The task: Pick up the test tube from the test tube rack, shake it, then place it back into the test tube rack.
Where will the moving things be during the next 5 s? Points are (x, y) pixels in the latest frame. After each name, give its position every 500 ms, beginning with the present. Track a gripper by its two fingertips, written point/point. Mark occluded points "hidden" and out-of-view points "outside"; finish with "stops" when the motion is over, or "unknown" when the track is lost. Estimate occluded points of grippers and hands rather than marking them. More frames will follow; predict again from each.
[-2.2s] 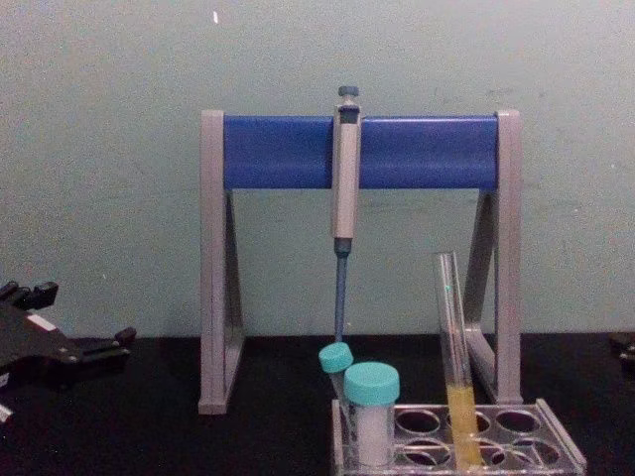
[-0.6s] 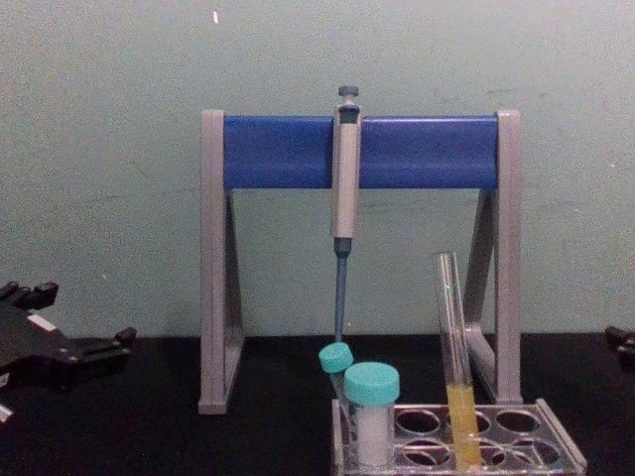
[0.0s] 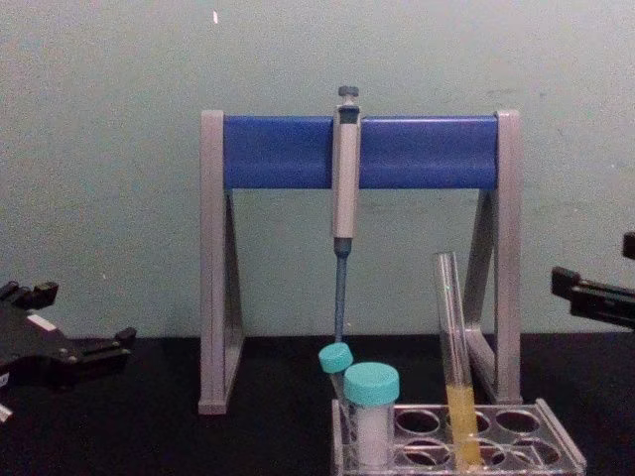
glass test tube with yellow liquid: (457, 371) (457, 371) (457, 371) (457, 371) (457, 371) (457, 371) (461, 370) (466, 369) (468, 361) (477, 311) (491, 234)
robot's right gripper: (557, 277)/(626, 240) (476, 283)/(538, 246) (423, 291)/(482, 259) (410, 305)/(471, 279) (411, 306)/(471, 282) (412, 305)/(470, 282) (424, 300)/(456, 287) (436, 296)/(451, 290) (436, 296)/(451, 290) (452, 233)/(467, 228) (474, 147)/(490, 143)

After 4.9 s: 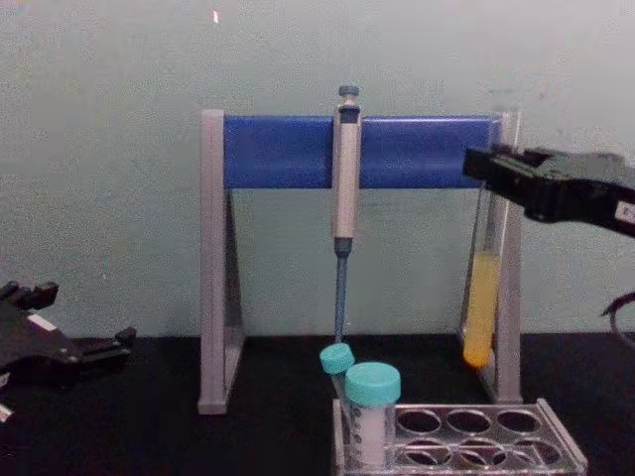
glass test tube with yellow liquid: (491, 236) (490, 227) (476, 230) (498, 240) (557, 236) (549, 207) (513, 207) (517, 223) (544, 205) (494, 203) (492, 244)
robot's right gripper: (473, 155)/(489, 150) (474, 149)/(490, 143) (453, 148)/(468, 143) (468, 149)/(480, 144) (541, 165)/(556, 156) (529, 128)/(547, 121) (494, 110)/(508, 108) (507, 158)/(519, 153) (522, 128)/(538, 121) (473, 111)/(487, 109) (473, 153)/(484, 148)

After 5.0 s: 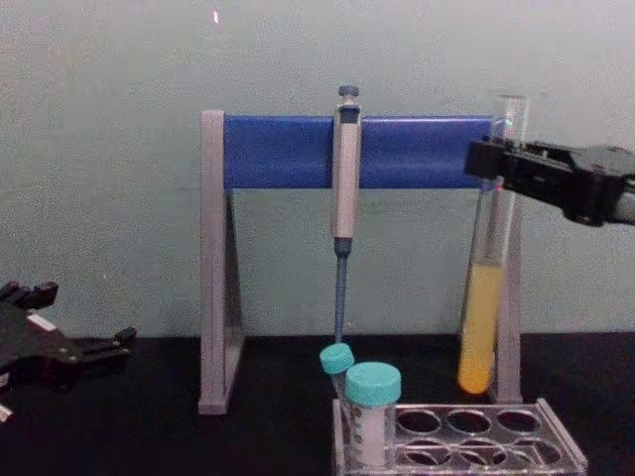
glass test tube with yellow liquid: (492, 244) (481, 229) (470, 214) (489, 238) (496, 262) (489, 287) (480, 309) (472, 331) (466, 352) (461, 365) (462, 370)
robot's right gripper: (473, 153)/(484, 148) (505, 131)/(521, 124) (459, 114)/(473, 109) (474, 150)/(486, 145) (479, 180)/(492, 173) (470, 207)/(482, 200) (460, 228)/(472, 221) (449, 254)/(462, 247) (440, 276)/(452, 268) (434, 292)/(446, 283) (434, 299)/(446, 291)

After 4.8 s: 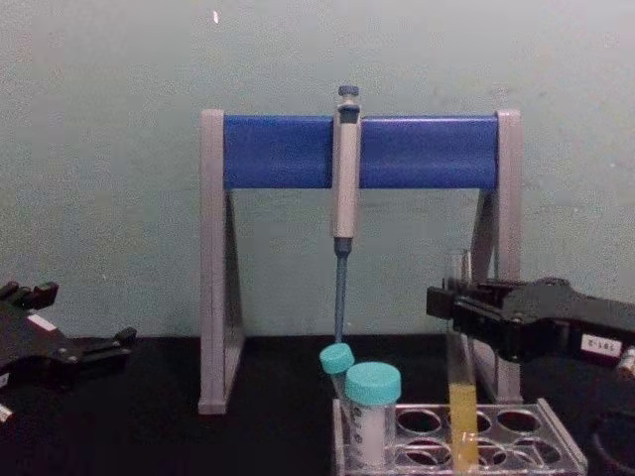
robot's right gripper: (433, 297)/(446, 289) (434, 300)/(447, 292) (435, 301)/(447, 293) (428, 306)/(449, 291) (415, 314)/(460, 283) (414, 306)/(466, 270) (487, 204)/(554, 180) (538, 303)/(611, 282) (542, 346)/(614, 326) stops

